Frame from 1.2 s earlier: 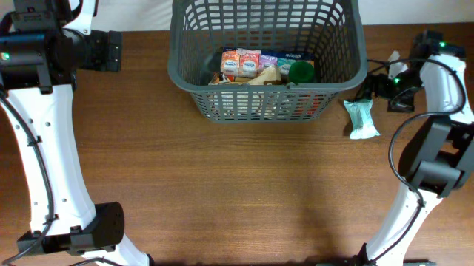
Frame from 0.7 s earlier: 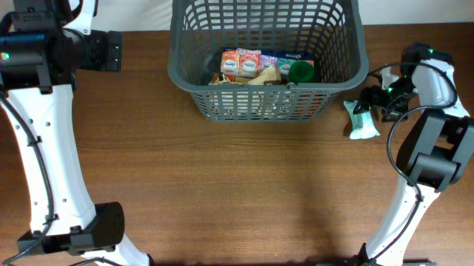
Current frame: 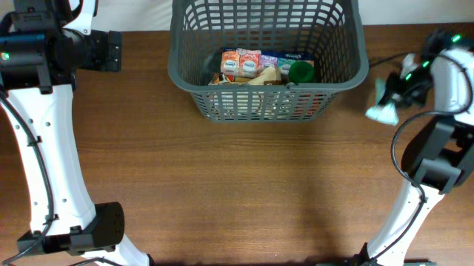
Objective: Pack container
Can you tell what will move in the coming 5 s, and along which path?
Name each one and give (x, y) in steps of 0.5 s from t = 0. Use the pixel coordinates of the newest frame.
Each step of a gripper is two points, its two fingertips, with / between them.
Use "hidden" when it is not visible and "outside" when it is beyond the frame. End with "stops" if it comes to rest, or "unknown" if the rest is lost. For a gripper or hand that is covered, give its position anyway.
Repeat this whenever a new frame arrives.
light teal packet: (383, 103) (354, 36) (280, 39) (227, 63) (219, 86) (221, 92) stops
robot's right gripper: (383, 100)/(385, 101) (371, 2)/(372, 2) (246, 31)/(246, 30) (219, 75)/(222, 72) (220, 64)/(243, 49) (365, 2)/outside (465, 26)/outside (456, 32)/outside outside (418, 154)/(471, 167) (354, 165)/(386, 178)

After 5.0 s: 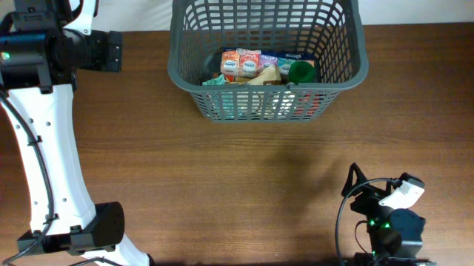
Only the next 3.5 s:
robot's left gripper: (62, 47)/(114, 53) (62, 47)/(114, 53) (63, 47)/(115, 53) (109, 101)/(157, 114) (105, 150)/(155, 152) (122, 162)/(165, 163) stops

